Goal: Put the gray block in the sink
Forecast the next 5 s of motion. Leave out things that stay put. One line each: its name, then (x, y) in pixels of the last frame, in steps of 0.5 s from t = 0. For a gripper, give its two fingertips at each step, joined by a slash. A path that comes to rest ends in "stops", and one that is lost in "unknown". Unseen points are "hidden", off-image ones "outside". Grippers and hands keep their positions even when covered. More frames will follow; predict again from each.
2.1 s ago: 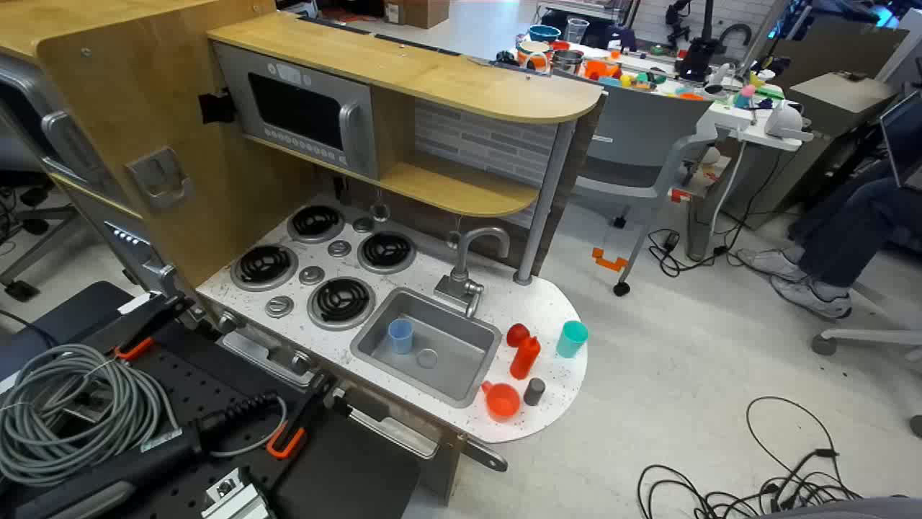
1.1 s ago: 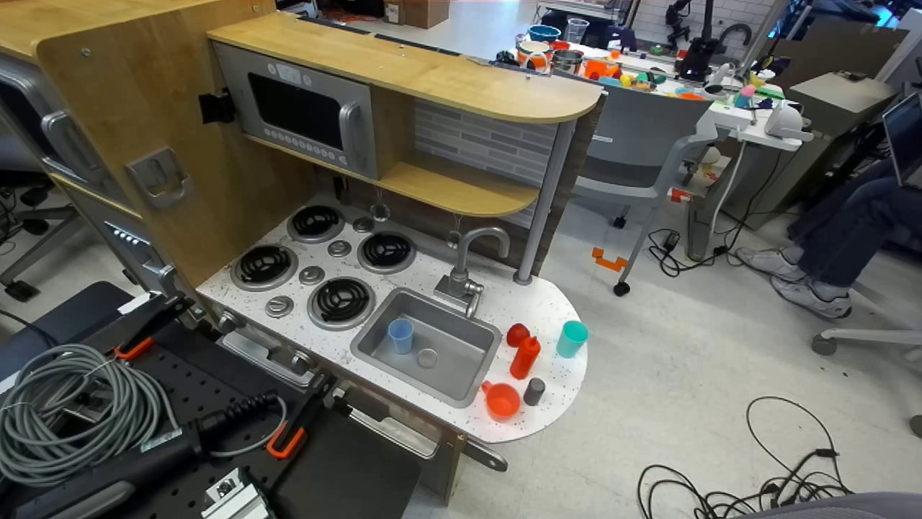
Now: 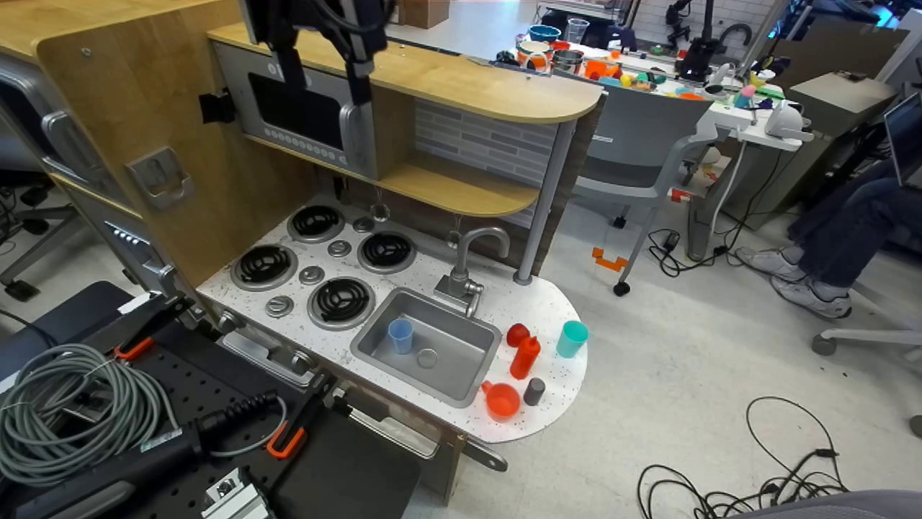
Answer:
gripper: (367, 104)/(307, 92) (479, 215)/(422, 196) (526, 298)/(472, 274) (555, 340)/(500, 315) (580, 379)/(523, 353) (592, 420)/(534, 392) (598, 413)/(539, 389) (594, 410)/(539, 389) (584, 408)/(530, 389) (571, 398)/(519, 382) (565, 397)/(515, 381)

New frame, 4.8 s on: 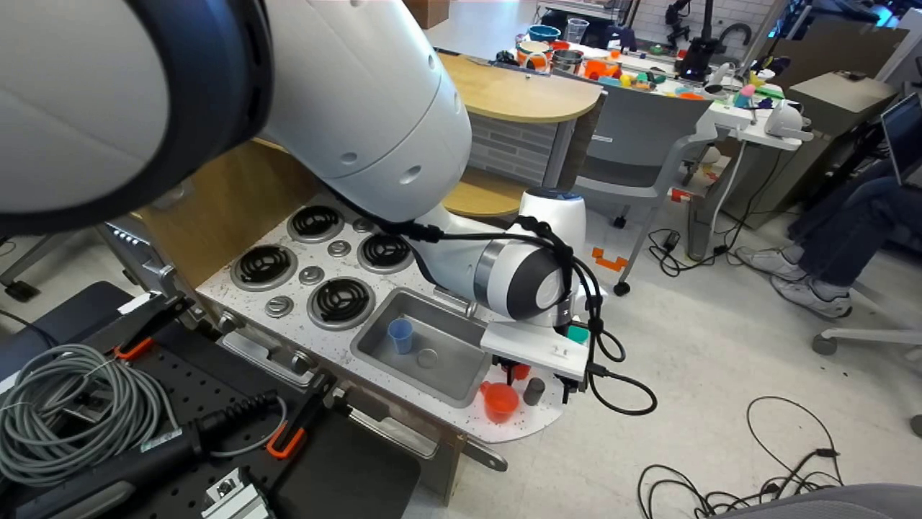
gray cylindrical block: (534, 391) (534, 391) (534, 391) (533, 390) (528, 388) (518, 383) (498, 365) (465, 354) (445, 348) stops
gripper: (564, 398)/(514, 382) (570, 394)/(520, 379) (571, 400)/(521, 383) (557, 403)/(524, 392) (539, 389)/(523, 385) (529, 393)/(513, 387) (508, 368)/(493, 364) (472, 359)/(457, 355) (451, 349)/(438, 345) stops

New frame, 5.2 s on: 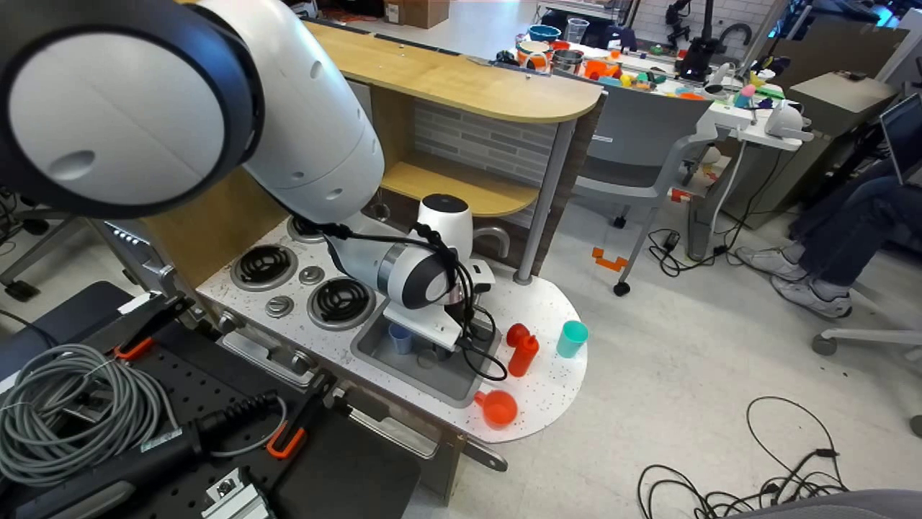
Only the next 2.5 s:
gripper: (450, 353)/(439, 347) (457, 355)/(431, 342) (461, 354)/(426, 336) (466, 343)/(429, 325) (469, 332)/(429, 311) (492, 288)/(446, 261)

